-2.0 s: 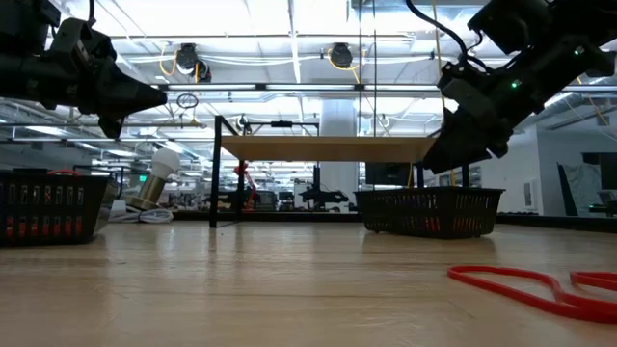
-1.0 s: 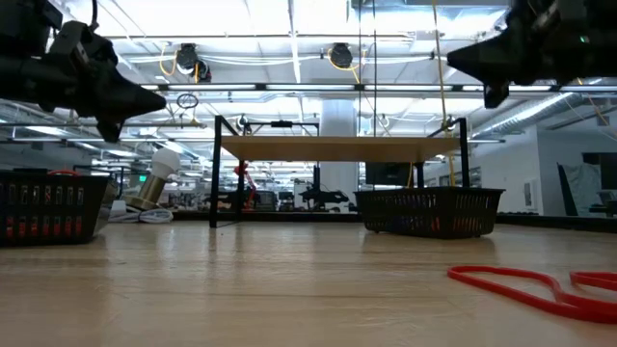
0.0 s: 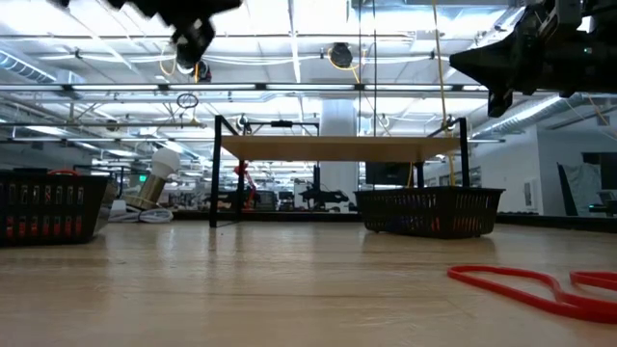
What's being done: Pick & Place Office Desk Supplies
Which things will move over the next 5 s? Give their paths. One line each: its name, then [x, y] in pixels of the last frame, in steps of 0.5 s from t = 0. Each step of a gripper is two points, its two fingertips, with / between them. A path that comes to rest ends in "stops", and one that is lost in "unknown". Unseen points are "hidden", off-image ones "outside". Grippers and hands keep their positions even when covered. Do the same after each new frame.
red cable: [551, 291] [551, 291] [551, 291] [557, 291] [563, 291] [549, 270] [503, 218] hidden [46, 15] [48, 120] [45, 188]
robot's left gripper: [237, 2]/outside [385, 55]/[386, 31] [473, 213]/[480, 215] [473, 256]/[471, 277] [492, 249]/[485, 268] [489, 332]/[485, 342] [431, 143]/[431, 143] outside outside [65, 94]/[65, 94] [61, 150]/[58, 149]

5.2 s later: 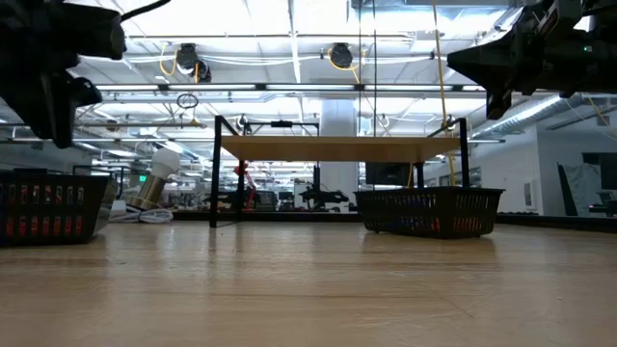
robot's left gripper: [68, 148]/[53, 141] [170, 63]/[149, 43] outside [160, 30]/[160, 30] [146, 35]/[146, 35] [155, 71]/[155, 71] [159, 95]/[159, 95] stops
robot's right gripper: [457, 62]/[457, 64] [444, 70]/[444, 70] [449, 41]/[449, 42] [460, 48]/[460, 48] [468, 55]/[468, 55] [470, 69]/[470, 69] [469, 81]/[469, 81] stops

